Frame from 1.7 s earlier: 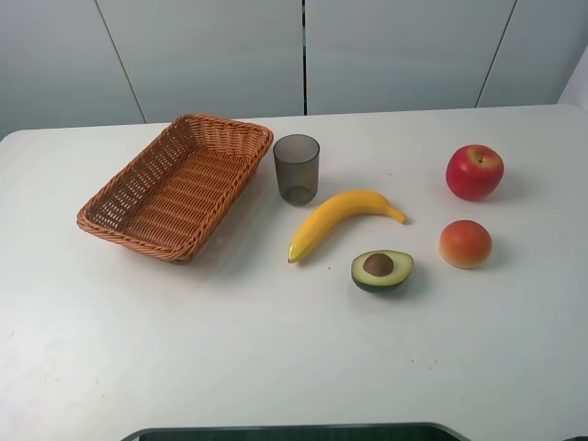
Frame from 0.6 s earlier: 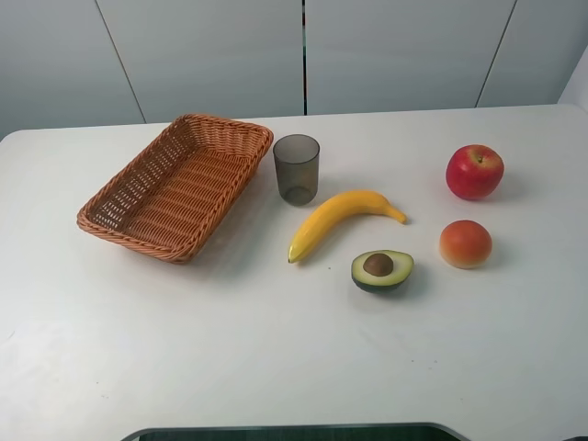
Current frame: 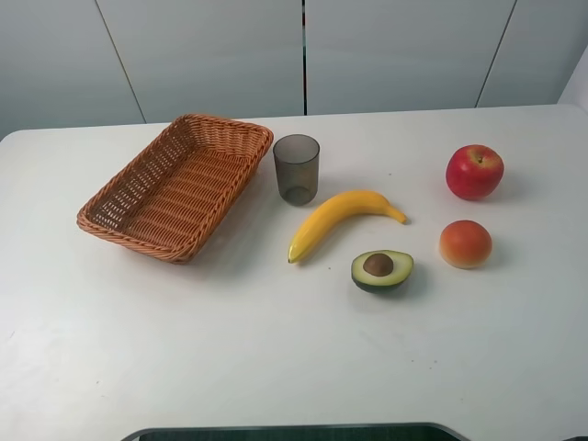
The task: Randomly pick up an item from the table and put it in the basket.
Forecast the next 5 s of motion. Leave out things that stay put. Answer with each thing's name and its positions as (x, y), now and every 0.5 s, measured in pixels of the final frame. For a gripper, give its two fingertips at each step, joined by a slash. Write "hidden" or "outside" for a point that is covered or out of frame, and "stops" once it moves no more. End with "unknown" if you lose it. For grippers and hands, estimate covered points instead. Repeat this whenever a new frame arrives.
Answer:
yellow banana: (341, 215) (341, 215) (341, 215) (341, 215) (341, 215) (341, 215) (341, 215) (343, 213) (345, 210) (345, 210) (354, 182)
black robot gripper: outside outside (367, 216)/(397, 213) (329, 199)/(385, 205) (300, 202)/(373, 209) (298, 212)/(369, 218) (297, 215)/(364, 225) (305, 223)/(353, 231) (316, 227)/(344, 231) (317, 225)/(344, 231) (324, 199)/(354, 204)

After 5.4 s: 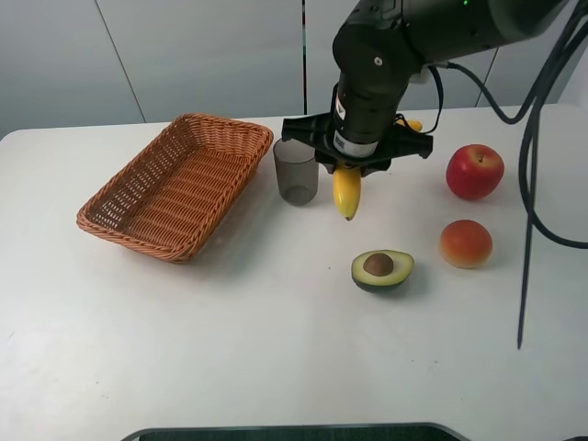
yellow banana: (363, 154) (293, 119) (217, 106) (169, 154) (169, 175) (171, 196) stops
black robot gripper: (331, 174)/(363, 177) (262, 143)/(295, 143) (187, 129)/(220, 127) (135, 171)/(166, 166) (137, 193)/(167, 186) (127, 194)/(211, 167) (172, 173)/(247, 137) (279, 164)/(354, 134) (426, 146)/(517, 135) (544, 161)/(581, 158) outside

